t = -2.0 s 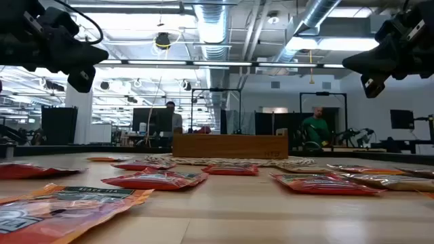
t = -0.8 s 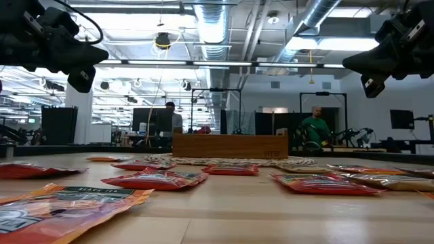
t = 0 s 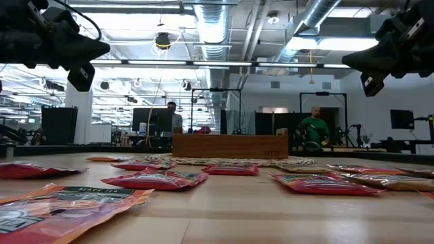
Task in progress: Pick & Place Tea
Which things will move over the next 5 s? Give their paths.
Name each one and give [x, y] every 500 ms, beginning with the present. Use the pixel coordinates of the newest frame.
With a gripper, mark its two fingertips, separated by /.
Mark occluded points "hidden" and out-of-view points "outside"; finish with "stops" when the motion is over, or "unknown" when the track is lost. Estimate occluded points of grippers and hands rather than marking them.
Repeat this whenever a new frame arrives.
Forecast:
tan tea packet: [422, 173] [422, 173] [422, 173] [422, 173] [422, 173] [422, 173] [422, 173] [422, 172] [423, 171] [424, 170] [365, 108]
robot's left gripper: [108, 47]/[108, 47] [109, 45]/[109, 45] [108, 53]/[108, 53] [108, 56]/[108, 56] [108, 57]/[108, 57] [106, 55]/[106, 55] stops
robot's right gripper: [342, 61]/[342, 61] [338, 57]/[338, 57] [378, 49]/[378, 49] outside outside outside/[412, 163] [428, 169]/[400, 169] outside/[403, 180] [421, 182]/[413, 181] [424, 176]/[424, 176] [367, 111]/[367, 111]

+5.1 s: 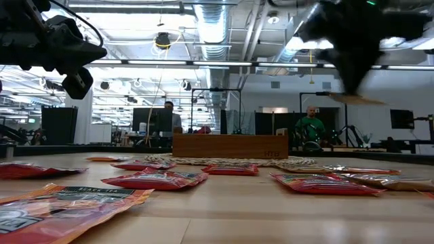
tan tea packet: [356, 100] [284, 65] [261, 70] [264, 108] [262, 118] [266, 125] [265, 125] [265, 125] [266, 126] [268, 127] [268, 129]
robot's right gripper: [344, 100]/[344, 100] [279, 61]/[279, 61] [257, 68]/[257, 68] [267, 103]/[267, 103] [262, 111]/[262, 111] [265, 117]/[265, 117] [264, 118]/[264, 118] [264, 118]/[264, 118] [264, 118]/[264, 118] [266, 122]/[266, 122] [267, 125]/[267, 124]

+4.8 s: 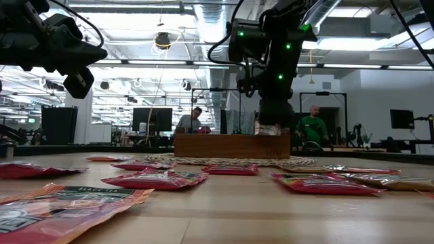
robot's left gripper: [105, 54]/[105, 54] [105, 54]/[105, 54] [105, 54]/[105, 54] [105, 54]/[105, 54] [105, 54]/[105, 54] [105, 54]/[105, 54] [104, 52]/[104, 52] [104, 52]/[104, 52] [100, 50]/[100, 50] stops
robot's right gripper: [267, 124]/[267, 124] [267, 126]/[268, 123] [267, 126]/[267, 122] [265, 125]/[265, 122] [264, 115]/[263, 112] [270, 111]/[269, 108] [317, 40]/[315, 42] outside outside outside outside

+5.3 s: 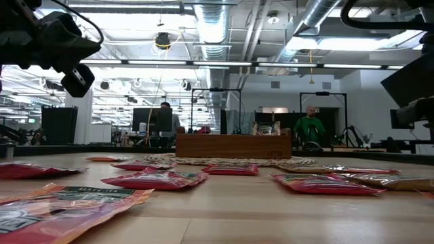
tan tea packet: hidden hidden hidden hidden [431, 102] [357, 80] [290, 70] [266, 82] [264, 112] [266, 122] [268, 129]
robot's right gripper: outside outside outside outside outside [336, 63]/[336, 63] [289, 63]/[289, 63] [264, 75]/[264, 75] [263, 98]/[263, 98] [264, 104]/[264, 104] [268, 114]/[268, 114]

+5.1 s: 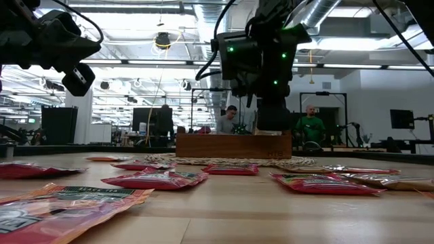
robot's right gripper: [267, 117]/[267, 117] [265, 118]/[265, 118] [264, 120]/[264, 120] [265, 121]/[265, 121] [265, 125]/[265, 120] [264, 111]/[263, 106] [274, 65]/[273, 62] [317, 5]/[313, 10] [317, 12]/[313, 18] [314, 80]/[305, 89] [309, 123]/[300, 131]

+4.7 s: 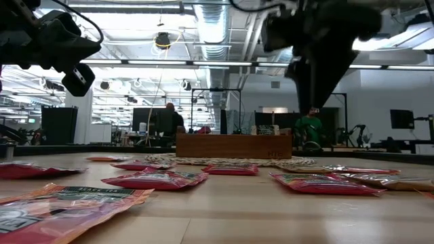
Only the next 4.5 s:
tan tea packet: [304, 169] [304, 169] [304, 169] [304, 169] [305, 168] [306, 166] [293, 123] [283, 34] [265, 50] [260, 77]
robot's right gripper: [312, 108]/[301, 115] [311, 131]/[301, 138] [303, 136]/[297, 142] [304, 172]/[299, 174] [306, 177]/[303, 178] [307, 178]/[306, 178] [301, 147]/[301, 147] [276, 40]/[276, 40] [264, 49]/[264, 49] [258, 73]/[258, 73]

